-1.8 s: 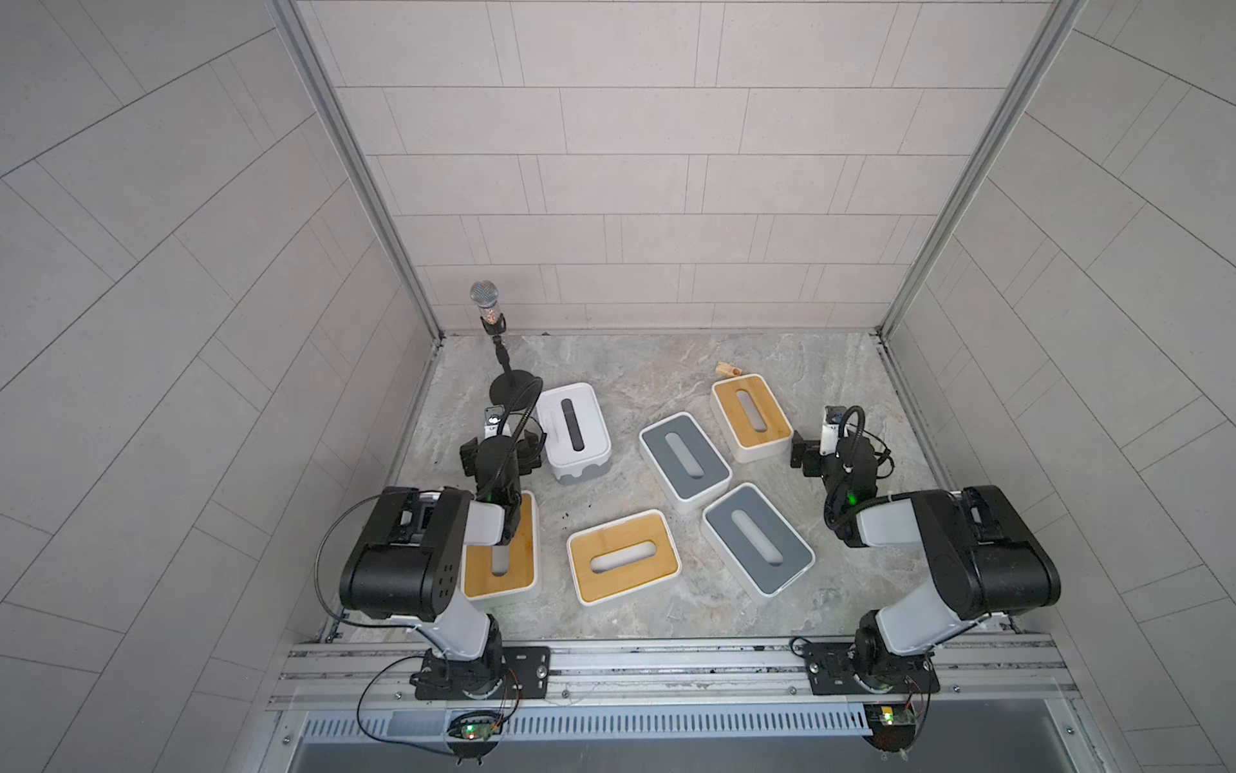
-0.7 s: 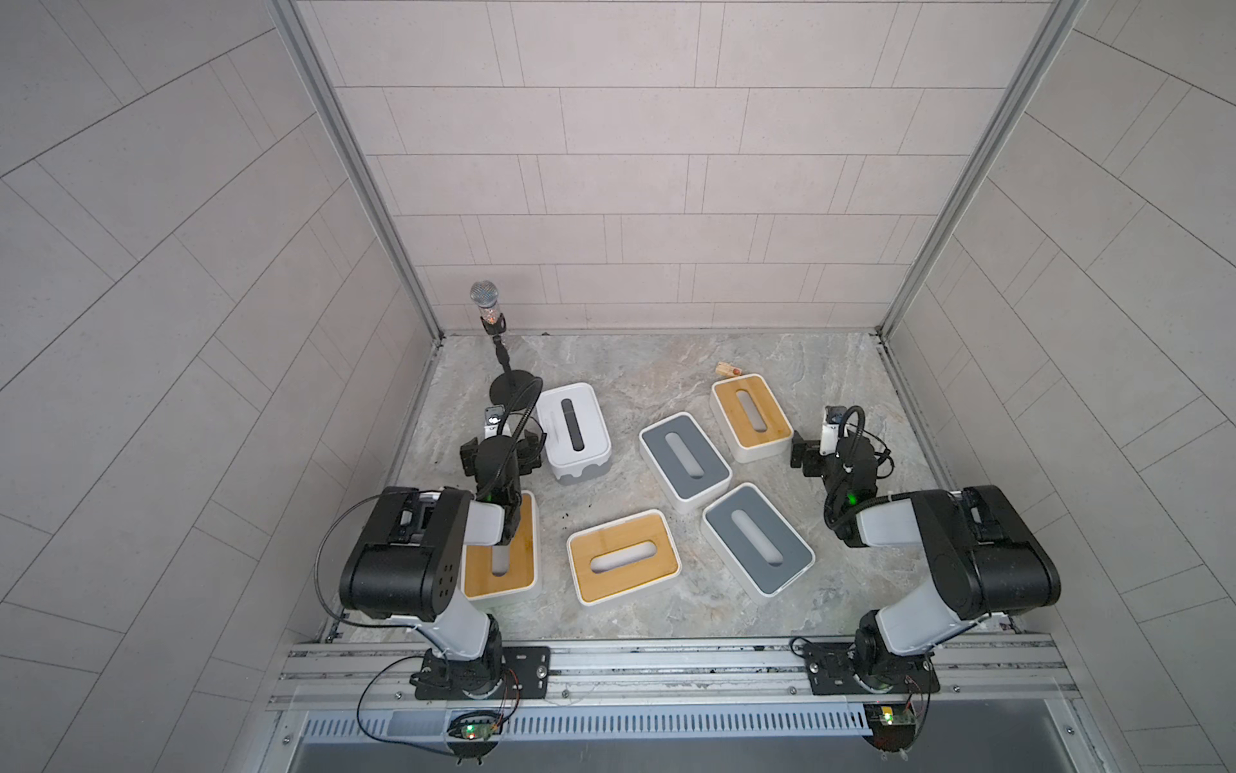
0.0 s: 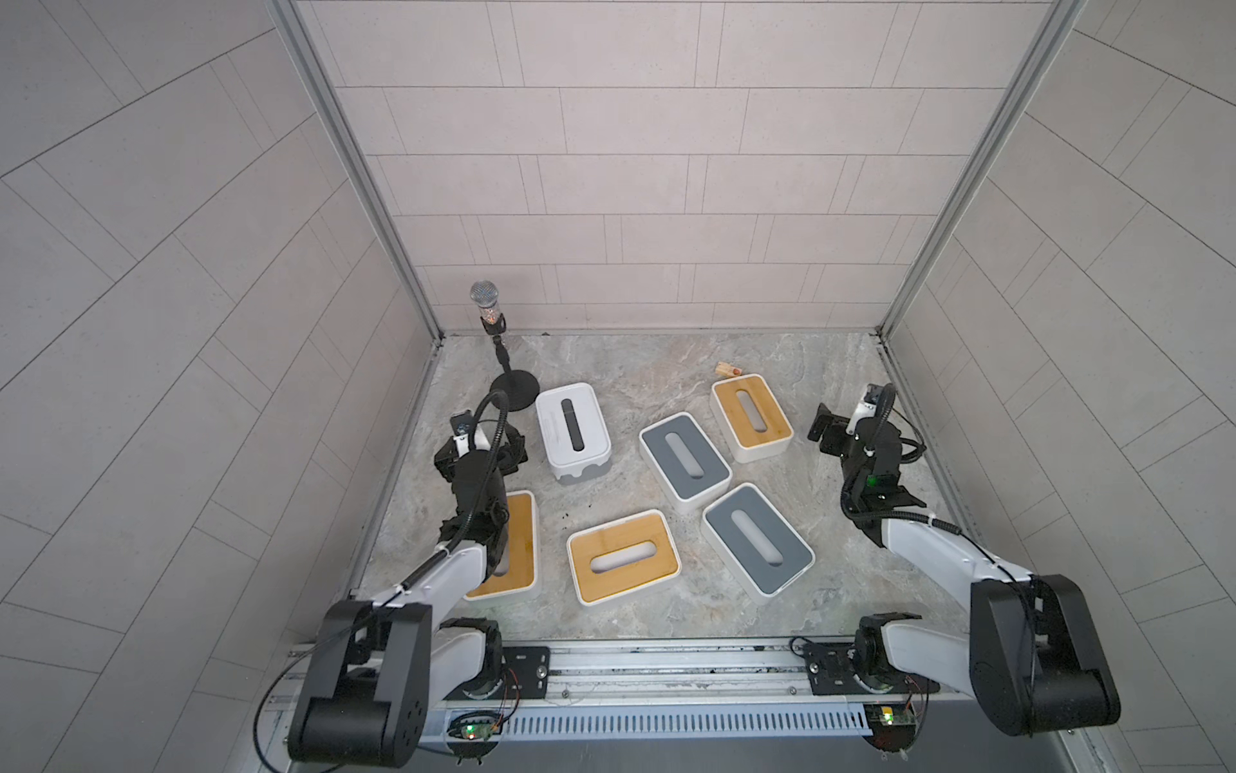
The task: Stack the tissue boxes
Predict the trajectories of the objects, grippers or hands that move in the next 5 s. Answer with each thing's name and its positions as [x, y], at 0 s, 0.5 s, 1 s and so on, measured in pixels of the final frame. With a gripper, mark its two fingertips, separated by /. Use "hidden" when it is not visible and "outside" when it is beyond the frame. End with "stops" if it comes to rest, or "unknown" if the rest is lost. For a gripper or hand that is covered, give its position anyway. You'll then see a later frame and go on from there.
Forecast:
white tissue box: [574, 429] [574, 429] [574, 429] [574, 429] [581, 425] [587, 422] [591, 419] [590, 421] [590, 425] [598, 435] [613, 441]
left gripper: [442, 464]/[519, 446] [478, 423]/[524, 433] [515, 420]/[545, 441] [551, 433]/[572, 457] [563, 413]/[580, 439] [574, 393]/[588, 421] [587, 374]/[595, 405] [587, 366]/[592, 396] [587, 369]/[590, 397] [587, 389]/[592, 416] [595, 404]/[604, 432]
right gripper: [811, 437]/[823, 408] [804, 441]/[813, 412] [773, 466]/[773, 435] [732, 498]/[720, 465] [700, 492]/[688, 462] [668, 487]/[656, 458] [636, 481]/[624, 454] [615, 475]/[605, 450] [605, 473]/[595, 449] [616, 471]/[608, 448] [642, 469]/[634, 446]

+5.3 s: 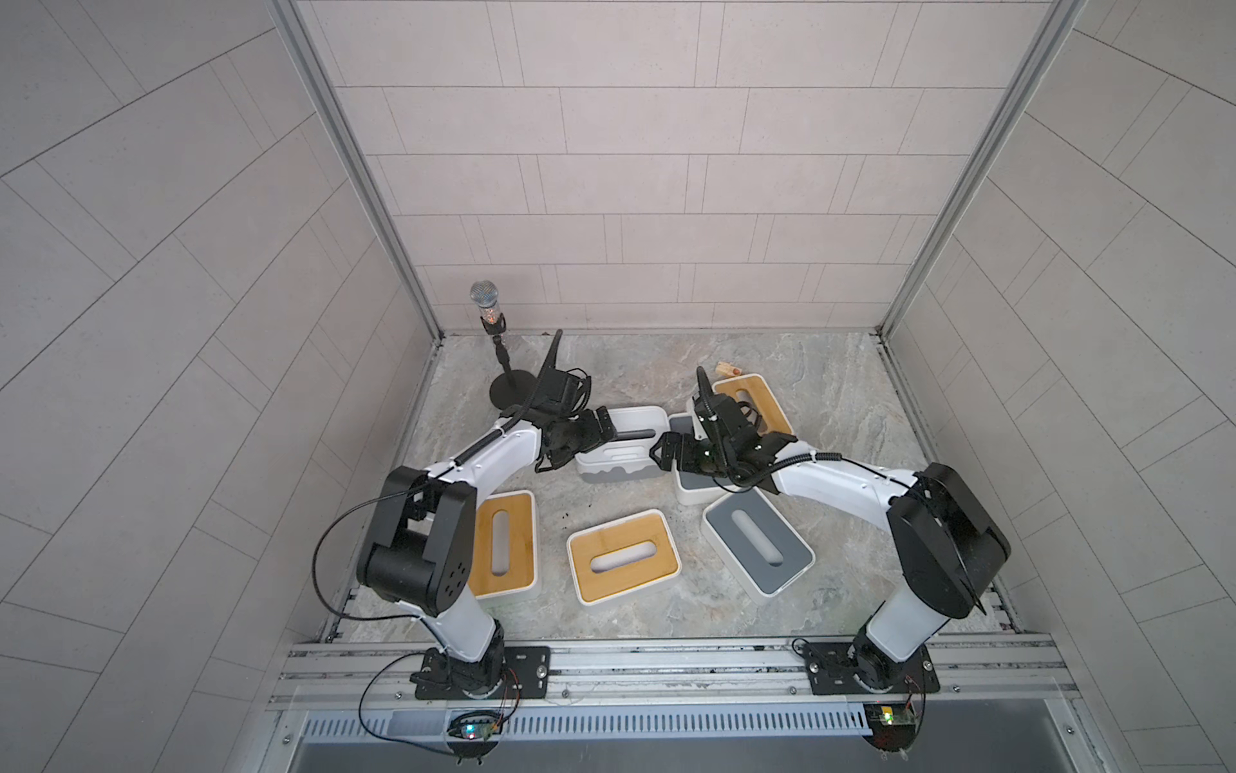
grey-lidded tissue box: [705, 456] [711, 452] [714, 450] [718, 447] [718, 446] [718, 446] [718, 446] [718, 446] [722, 443] [729, 438] [735, 432]
wood-lidded tissue box: [751, 415] [757, 413] [761, 412] [764, 412] [766, 412] [767, 412] [769, 412] [769, 412] [772, 411] stops
left gripper: [605, 408]/[614, 437] [611, 405]/[620, 434] [615, 400]/[625, 429] [619, 395]/[629, 424] [618, 391]/[627, 422] [614, 386]/[624, 419] [631, 419]/[635, 456] [612, 414]/[620, 450] stops
right gripper: [661, 468]/[653, 446] [669, 466]/[660, 445] [668, 460]/[658, 438] [667, 453]/[657, 432] [675, 454]/[667, 432] [693, 460]/[686, 437] [691, 485]/[682, 454] [680, 481]/[672, 452] [695, 476]/[688, 447] [706, 472]/[699, 444] [712, 465]/[706, 438]

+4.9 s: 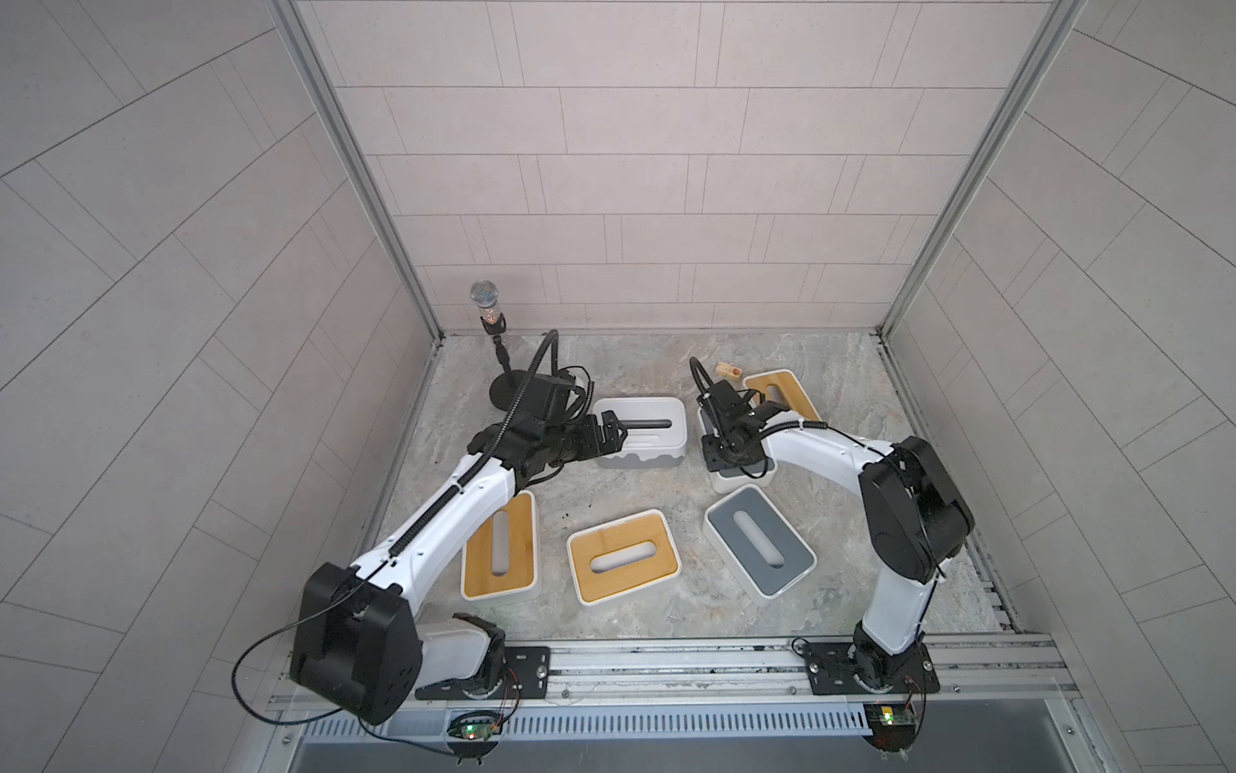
grey-lidded tissue box: [734, 435] [740, 423] [724, 404] [681, 409] [651, 415] stops
left gripper: [612, 412]/[620, 448] [606, 408]/[614, 444] [577, 392]/[591, 423] [564, 389]/[580, 420] [554, 386]/[572, 415] [554, 385]/[572, 415] [554, 385]/[572, 415] [562, 386]/[578, 415] [594, 375]/[607, 405] [617, 359]/[627, 388] [628, 362]/[637, 391]
right gripper: [709, 468]/[703, 441] [724, 454]/[720, 427] [717, 446]/[705, 419] [678, 449]/[664, 422] [649, 450]/[633, 425] [641, 454]/[626, 429] [633, 448]/[618, 423] [656, 461]/[644, 433] [689, 474]/[678, 449] [675, 467]/[663, 444] [668, 457]/[657, 436]

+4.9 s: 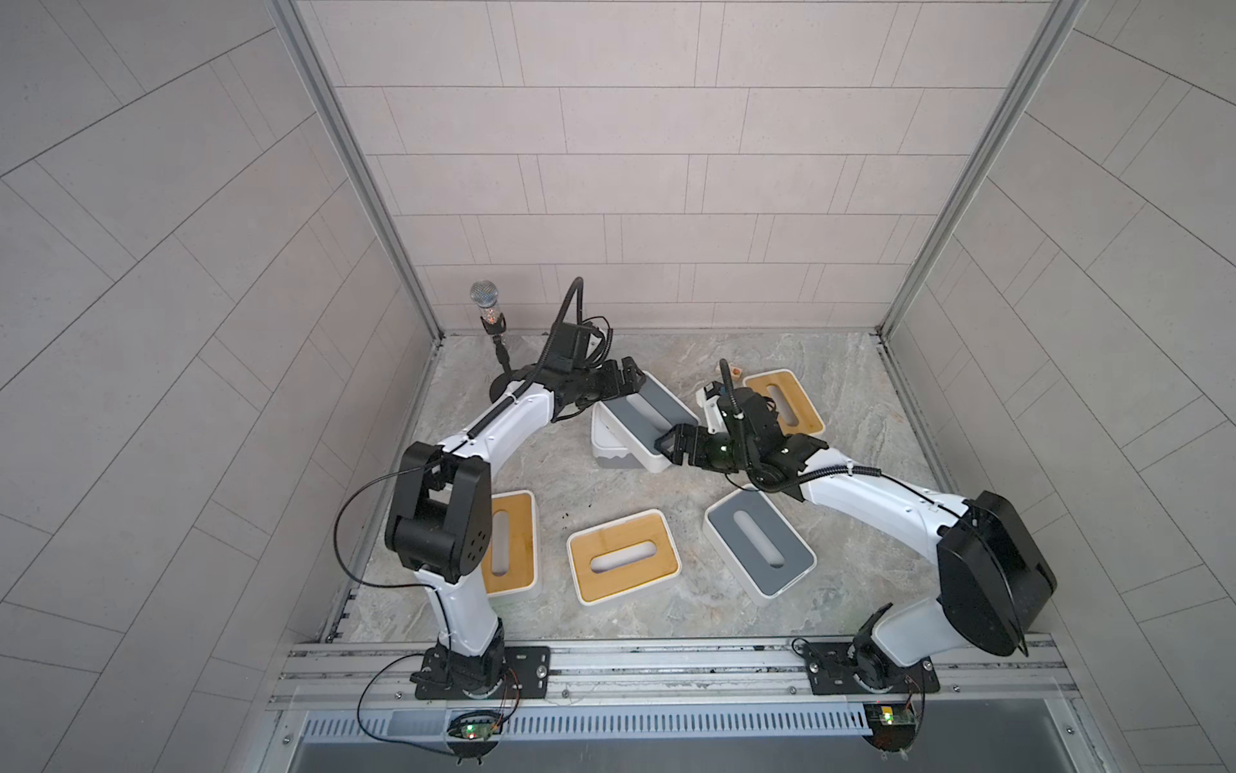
left gripper: [630, 359]/[639, 388] [623, 370]/[632, 399] [617, 378]/[626, 407] [614, 381]/[624, 410] [614, 383]/[625, 412] [614, 385]/[625, 414] [615, 385]/[625, 414] [615, 384]/[625, 413] [613, 380]/[623, 410] [611, 376]/[621, 408] [609, 365]/[620, 400]
right gripper: [668, 462]/[657, 441] [668, 442]/[657, 423] [666, 425]/[655, 407] [660, 416]/[651, 398] [658, 413]/[650, 396] [656, 409]/[648, 394] [654, 412]/[646, 396] [657, 418]/[649, 401] [662, 421]/[654, 402] [668, 423]/[660, 403] [692, 425]/[684, 402]

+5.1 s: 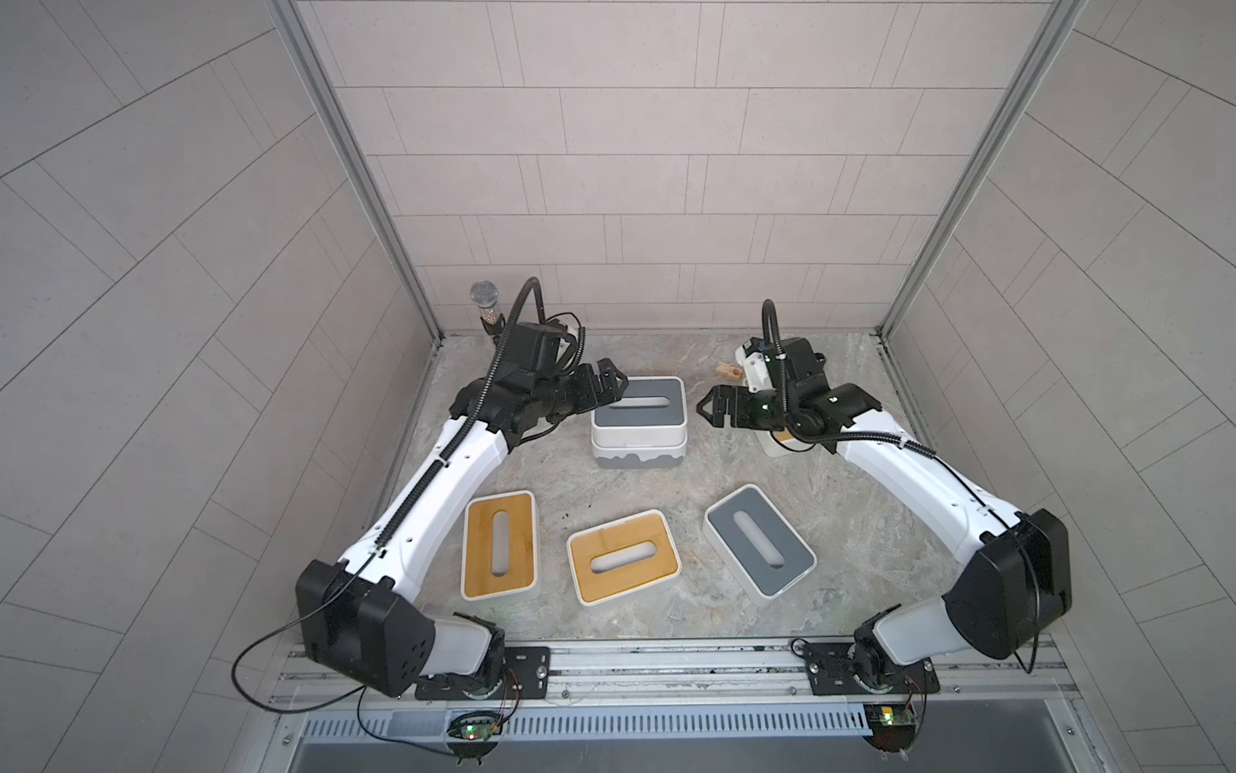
wood-lidded tissue box: [782, 410] [782, 410] [784, 412] [780, 415] [772, 415] [772, 415] [775, 413] [787, 407] [783, 412] [757, 433] [736, 433]
left gripper: [608, 359]/[620, 396] [594, 365]/[611, 398] [581, 361]/[601, 392] [581, 361]/[601, 392] [579, 361]/[599, 390] [577, 360]/[596, 390] [572, 357]/[592, 388] [572, 356]/[593, 387] [613, 360]/[632, 395] [664, 365]/[680, 400] [688, 379]/[703, 404]
right gripper: [709, 425]/[699, 400] [744, 424]/[744, 394] [744, 414]/[747, 385] [738, 419]/[740, 390] [736, 415]/[738, 388] [735, 420]/[736, 393] [742, 421]/[742, 393] [757, 420]/[756, 391] [770, 446]/[760, 415] [763, 487]/[738, 454] [744, 493]/[717, 460]

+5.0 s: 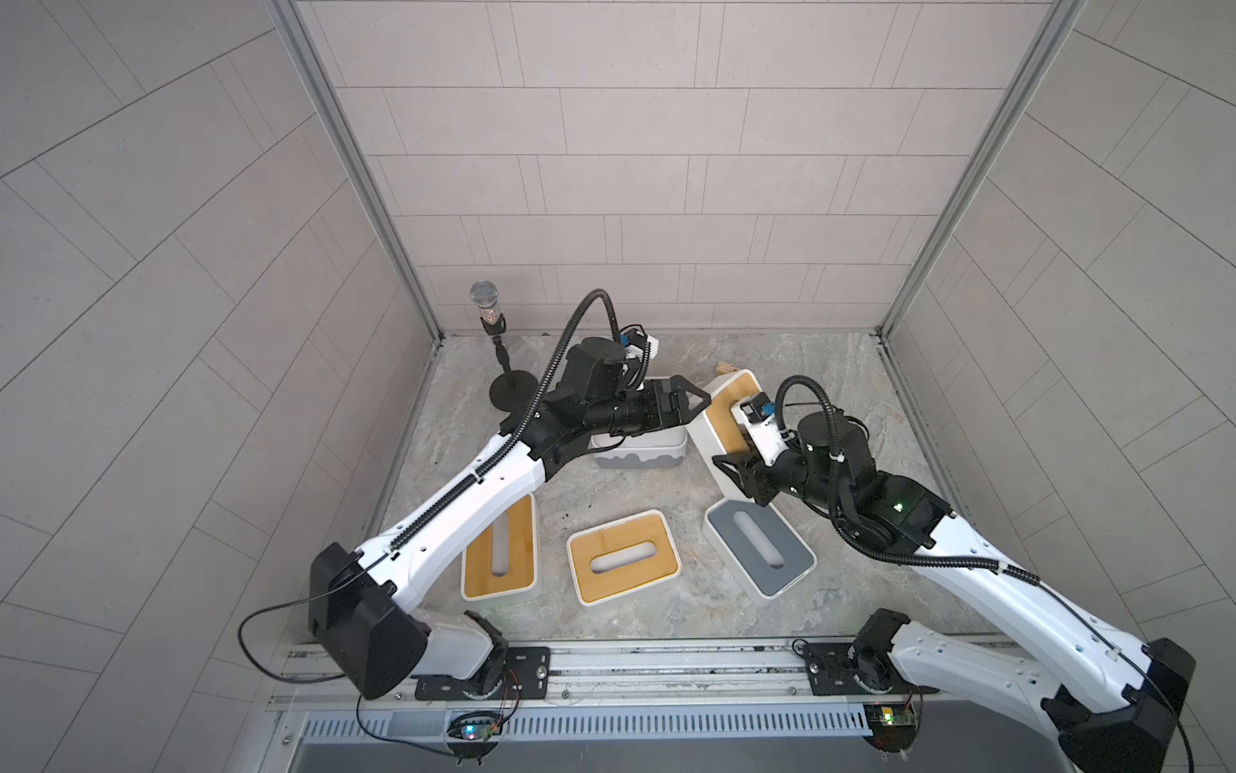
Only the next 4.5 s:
wood-lidded tissue box: [736, 433] [732, 435] [719, 427] [674, 388] [654, 375] [648, 377] [645, 380] [643, 383] [643, 383] [635, 390]
left gripper: [688, 379]/[703, 404] [701, 394]/[711, 412] [689, 390]/[694, 409] [641, 368]/[631, 396] [620, 361]/[606, 391] [618, 364]/[605, 393] [616, 367]/[604, 395] [614, 371]/[603, 398] stops
right gripper: [744, 493]/[717, 460] [738, 497]/[709, 466] [732, 493]/[704, 460] [724, 472]/[692, 432] [713, 447]/[684, 410] [700, 419]/[678, 391] [689, 401]/[672, 380] [684, 404]/[666, 385] [676, 400]/[659, 383] [674, 400]/[657, 383]

